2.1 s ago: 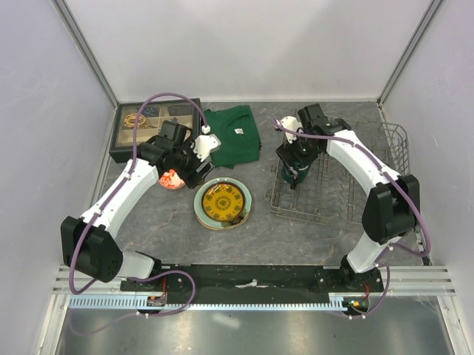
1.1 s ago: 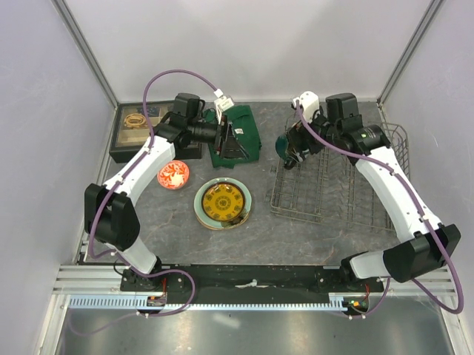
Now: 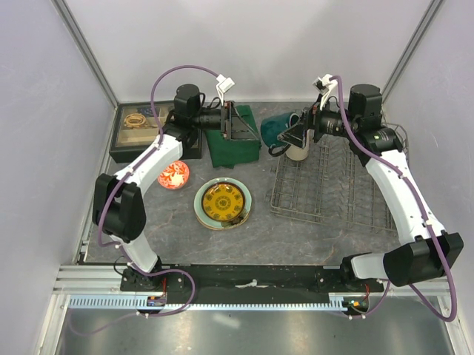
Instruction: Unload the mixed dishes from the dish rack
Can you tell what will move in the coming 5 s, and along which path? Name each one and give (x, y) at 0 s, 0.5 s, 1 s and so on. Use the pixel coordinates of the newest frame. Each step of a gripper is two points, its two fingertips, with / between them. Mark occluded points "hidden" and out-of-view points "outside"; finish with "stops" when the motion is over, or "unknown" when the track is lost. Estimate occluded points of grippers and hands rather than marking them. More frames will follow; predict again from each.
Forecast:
dark green mug: (277, 132) (277, 132) (277, 133) (276, 135) (276, 138) (275, 139) (275, 140) (274, 141) (272, 139) (267, 159) (236, 160)
robot's left gripper: (258, 135)/(260, 137) (266, 137)/(266, 138) (275, 136)/(275, 136) (274, 138)/(274, 138) (273, 142)/(272, 142) (272, 143)/(271, 143) (272, 144)/(272, 144) (272, 146)/(272, 146) (271, 143)/(271, 143) (273, 161)/(272, 161) (259, 157)/(259, 158)
robot's right gripper: (279, 135)/(292, 123) (279, 136)/(292, 124) (278, 138)/(291, 126) (277, 143)/(289, 130) (277, 146)/(288, 133) (276, 148)/(287, 135) (275, 146)/(286, 135) (274, 145)/(283, 136) (273, 136)/(279, 130) (277, 125)/(282, 120) (286, 124)/(295, 118)

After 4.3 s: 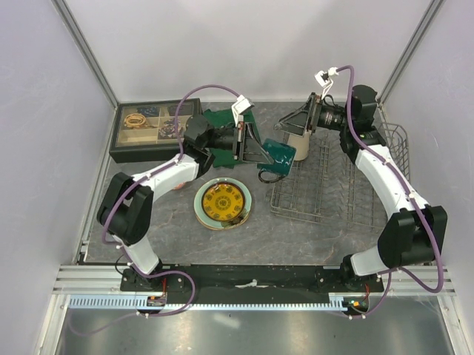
dark green mug: (277, 158) (246, 160) (215, 161) (188, 168) (171, 191) (166, 200) (168, 201) stops
robot's left gripper: (274, 160)/(273, 160) (267, 160)/(267, 161) (230, 148)/(230, 148) (186, 177)/(187, 177) (169, 202)/(170, 203) (170, 209)/(170, 210) (172, 208)/(172, 209) (173, 211)/(173, 212) (173, 213)/(174, 214) (174, 214)/(175, 215) (170, 211)/(173, 216)
robot's right gripper: (275, 126)/(280, 121) (284, 123)/(290, 118) (290, 131)/(303, 123) (292, 136)/(307, 128) (292, 138)/(307, 129) (292, 139)/(307, 131) stops

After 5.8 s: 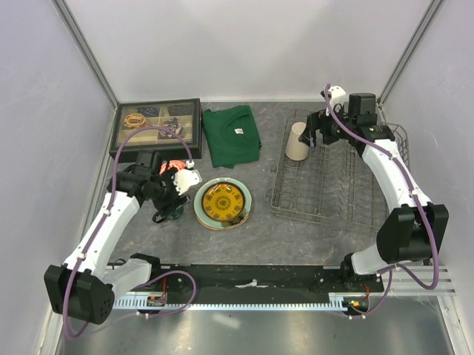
tall beige cup: (298, 142) (298, 142) (298, 142) (298, 142) (297, 142) (297, 137) (302, 123) (296, 113) (281, 108) (277, 107) (272, 112)
robot's left gripper: (170, 192)/(177, 209) (172, 184)/(183, 206) (173, 181)/(185, 203) (174, 180)/(185, 201) (174, 178)/(186, 200) (176, 176)/(188, 198) (186, 163)/(199, 184) (202, 138)/(216, 155) (219, 121)/(231, 134) (234, 109)/(246, 120) (245, 110)/(255, 117)
robot's right gripper: (301, 138)/(320, 131) (297, 137)/(317, 128) (292, 140)/(312, 129) (292, 140)/(309, 130) (292, 139)/(307, 131) (292, 133)/(307, 124) (299, 117)/(317, 109) (301, 109)/(313, 107) (292, 101)/(292, 104) (292, 99)/(289, 99) (286, 105)/(284, 104)

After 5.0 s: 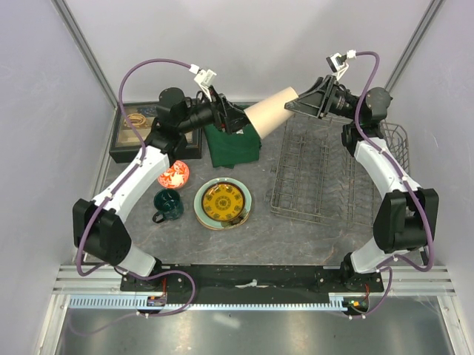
tall beige cup: (271, 112) (268, 115) (266, 118) (258, 118) (226, 117) (172, 132) (132, 165) (127, 181) (133, 189) (136, 187) (136, 185)
robot's left gripper: (246, 110)/(256, 117) (254, 117)/(258, 120) (256, 119)/(256, 119) (249, 122)/(249, 122) (215, 113)/(215, 113) (153, 135)/(153, 135) (117, 165)/(117, 165) (115, 178)/(115, 178) (124, 189)/(124, 189) (125, 182)/(125, 182) (128, 182)/(129, 182)
robot's right gripper: (286, 105)/(284, 104) (279, 113)/(278, 110) (280, 118)/(278, 115) (281, 118)/(280, 114) (284, 116)/(284, 113) (283, 118)/(284, 116) (283, 120)/(285, 118) (283, 122)/(285, 120) stops

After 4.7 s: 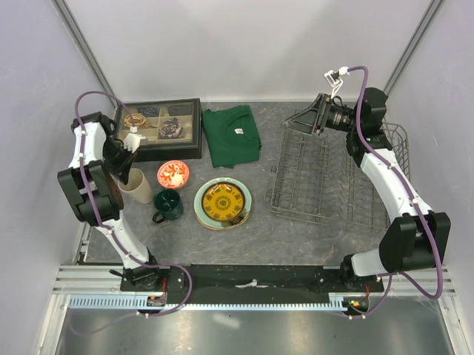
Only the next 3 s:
robot's left gripper: (126, 183)/(126, 183) (127, 182)/(130, 183) (125, 180)/(132, 184) (118, 161)/(130, 169) (127, 137)/(142, 146) (138, 130)/(154, 134) (137, 112)/(155, 118)
robot's right gripper: (283, 124)/(286, 121) (283, 125)/(286, 122) (282, 126)/(286, 123) (282, 127)/(287, 123) (291, 117)/(308, 110) (316, 110)/(342, 104) (331, 99)/(361, 94)

